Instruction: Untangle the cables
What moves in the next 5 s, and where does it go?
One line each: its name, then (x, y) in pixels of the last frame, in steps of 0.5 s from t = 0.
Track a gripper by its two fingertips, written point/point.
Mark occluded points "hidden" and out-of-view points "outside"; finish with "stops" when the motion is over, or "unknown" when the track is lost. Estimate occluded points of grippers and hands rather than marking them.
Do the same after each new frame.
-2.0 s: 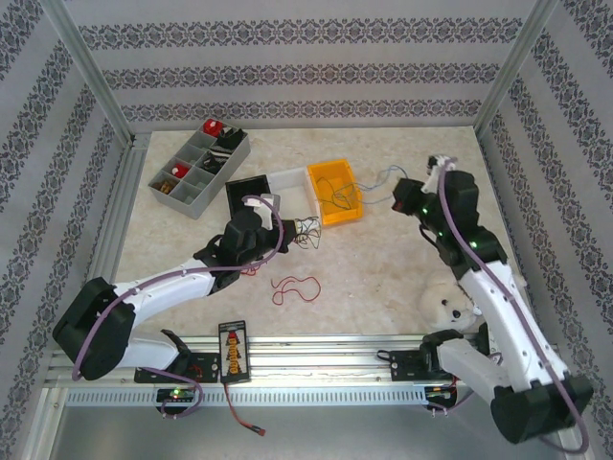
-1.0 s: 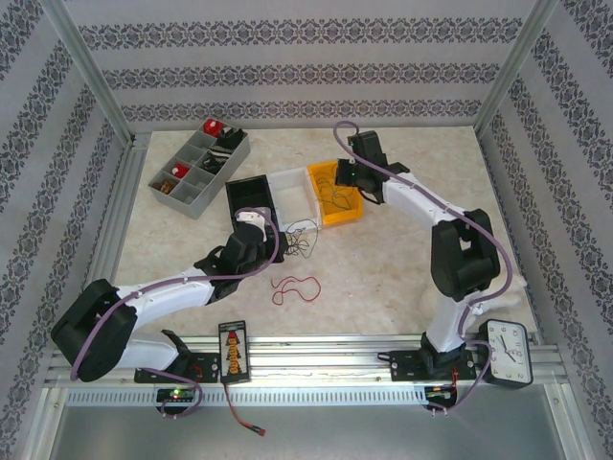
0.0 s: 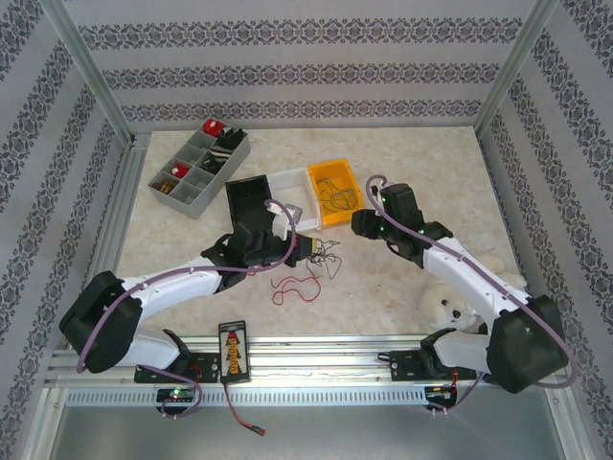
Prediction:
black cable: (323, 255) (310, 256) (307, 260) (308, 262) (308, 264) (309, 264) (309, 264) (304, 248) (343, 230) (373, 225) (373, 225)
black cable: (326, 258) (320, 256) (317, 258) (319, 259) (321, 260) (322, 261) (324, 262) (330, 249) (368, 241) (392, 243) (393, 246)
robot's left gripper: (315, 241)/(315, 241) (300, 248)/(301, 248) (297, 254)/(298, 254) (282, 252)/(304, 257) (302, 247)/(316, 255) (312, 258)/(322, 266) (314, 267)/(316, 269) (304, 241)/(304, 241) (241, 198)/(241, 198) (269, 228)/(275, 229) (282, 236)/(295, 237)
robot's right gripper: (356, 219)/(371, 219) (343, 250)/(358, 251) (331, 256)/(344, 257) (341, 254)/(342, 254) (345, 255)/(345, 255) (349, 255)/(349, 255) (349, 255)/(350, 255) (371, 253)/(371, 253) (417, 259)/(417, 260) (414, 254)/(424, 262) (393, 226)/(406, 231)

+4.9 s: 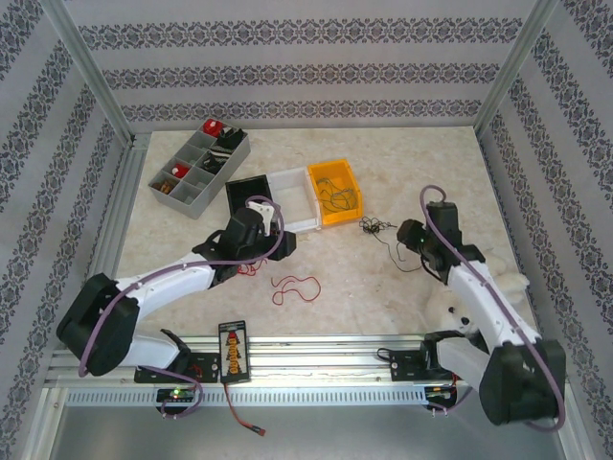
black cable: (373, 225) (373, 225) (373, 226) (356, 230) (337, 234) (333, 231) (343, 224) (355, 221) (347, 230) stops
black cable: (393, 245) (395, 247) (396, 249) (378, 255) (359, 260) (350, 259) (348, 255) (353, 251) (355, 251) (353, 248) (352, 243)
robot's left gripper: (280, 236)/(294, 238) (280, 234)/(294, 235) (281, 232)/(295, 233) (301, 239)/(317, 242) (322, 239)/(334, 244) (332, 238)/(332, 238) (325, 227)/(325, 227) (313, 235)/(323, 239) (334, 225)/(342, 227) (339, 226)/(339, 226) (324, 234)/(324, 234)
robot's right gripper: (404, 230)/(417, 237) (375, 224)/(388, 228) (374, 229)/(375, 229) (361, 222)/(362, 222) (341, 232)/(342, 232) (337, 230)/(338, 230) (351, 224)/(351, 224) (365, 221)/(366, 221) (352, 229)/(353, 229) (355, 226)/(356, 226) (383, 218)/(384, 218)

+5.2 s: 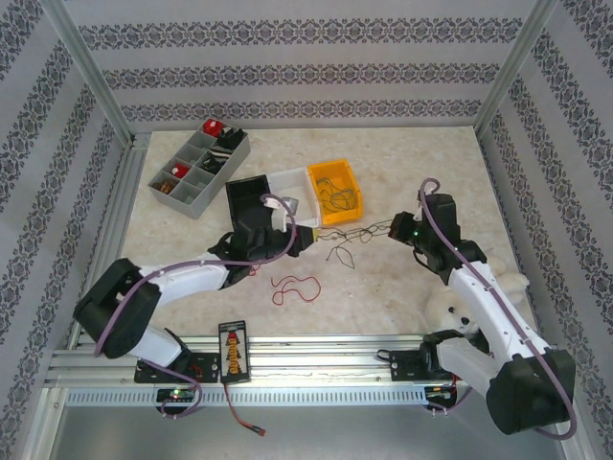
black cable: (349, 235) (324, 222) (264, 239) (248, 218) (262, 172) (274, 152) (289, 164) (299, 183) (294, 192) (296, 201) (296, 211)
black cable: (354, 242) (377, 246) (384, 260) (387, 265) (386, 264) (386, 264) (386, 264) (384, 264) (381, 264) (378, 261) (360, 231)
robot's left gripper: (315, 231)/(315, 231) (255, 210)/(255, 210) (200, 209)/(200, 209) (206, 181)/(207, 181) (233, 133)/(234, 133) (244, 93)/(244, 93) (282, 144)/(282, 144) (276, 180)/(276, 180) (280, 192)/(280, 192) (273, 199)/(291, 192) (247, 188)/(268, 178)
robot's right gripper: (395, 221)/(396, 222) (419, 232)/(420, 233) (424, 239)/(425, 239) (418, 240)/(419, 240) (417, 239)/(417, 239) (417, 237)/(417, 238) (415, 237)/(416, 237) (416, 235)/(416, 235) (406, 238)/(407, 238) (403, 238)/(404, 239) (382, 201)/(382, 201)

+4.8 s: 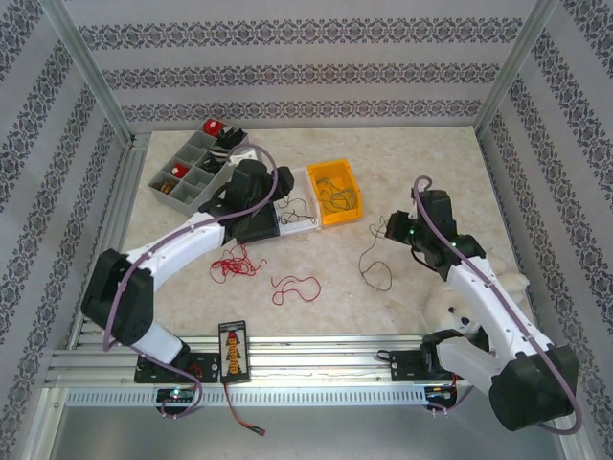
black cable: (376, 256) (335, 193) (302, 171) (293, 186) (294, 197) (293, 201) stops
red cable: (295, 289) (295, 289) (295, 289) (295, 289) (295, 289) (295, 289) (295, 289) (295, 289) (295, 264) (265, 221) (247, 205)
robot's left gripper: (264, 182)/(285, 174) (204, 223)/(223, 209) (194, 228)/(214, 213) (192, 229)/(211, 213) (196, 230)/(216, 215) (225, 240)/(246, 233) (272, 274)/(292, 285) (275, 278)/(289, 288) (287, 271)/(288, 271) (240, 199)/(241, 199) (237, 198)/(237, 198)
robot's right gripper: (391, 222)/(392, 222) (365, 132)/(366, 132) (304, 137)/(304, 137) (300, 150)/(300, 150) (292, 179)/(305, 178) (313, 194)/(330, 193) (336, 210)/(353, 211) (340, 207)/(357, 209) (342, 210)/(358, 212) stops

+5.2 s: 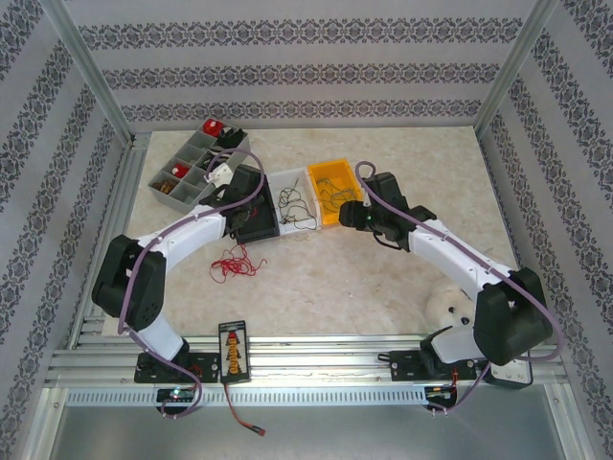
red cable: (236, 264) (236, 264) (236, 264) (240, 264) (253, 262) (265, 261) (272, 259) (273, 259) (273, 258) hidden hidden
red cable: (238, 264) (238, 264) (238, 264) (243, 263) (258, 260) (273, 258) (282, 256) (282, 256) (288, 254) (321, 246) (341, 241)
robot's left gripper: (240, 195)/(242, 194) (226, 198)/(245, 183) (196, 254)/(216, 241) (200, 267)/(219, 255) (213, 271)/(223, 265) (216, 268)/(224, 264) (239, 258)/(251, 253) (249, 257)/(261, 254) (230, 244)/(230, 244) (160, 228)/(160, 228) (188, 203)/(189, 203)
robot's right gripper: (344, 213)/(361, 216) (348, 213)/(364, 216) (287, 251)/(301, 247) (254, 265)/(267, 260) (266, 264)/(267, 264) (305, 248)/(306, 248) (306, 250)/(306, 250) (305, 251)/(306, 251) (311, 252)/(312, 252) (363, 253)/(364, 254) (367, 251)/(367, 252)

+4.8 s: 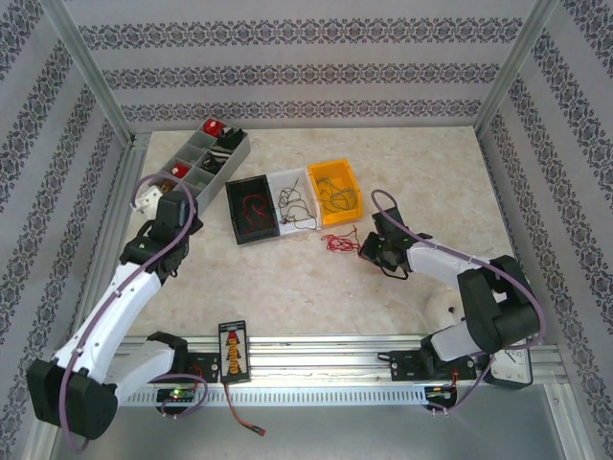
red cable: (341, 241) (340, 240) (339, 239) (337, 239) (321, 252) (308, 263) (307, 262) (312, 259) (318, 253) (324, 247) (336, 244)
robot's left gripper: (177, 216)/(177, 216) (209, 180)/(209, 180) (237, 187)/(238, 186) (247, 192)/(258, 186) (250, 179)/(272, 173) (295, 234)/(315, 242) (293, 255)/(310, 267) (301, 269)/(314, 281) (305, 259)/(314, 266) (311, 254)/(311, 254) (275, 243)/(275, 243)
robot's right gripper: (368, 252)/(369, 253) (367, 247)/(368, 248) (365, 247)/(366, 247) (363, 247)/(363, 247) (348, 250)/(348, 250) (334, 263)/(335, 263) (336, 257)/(336, 258) (335, 257)/(336, 257) (334, 255)/(335, 255) (341, 252)/(341, 253) (376, 253)/(376, 253)

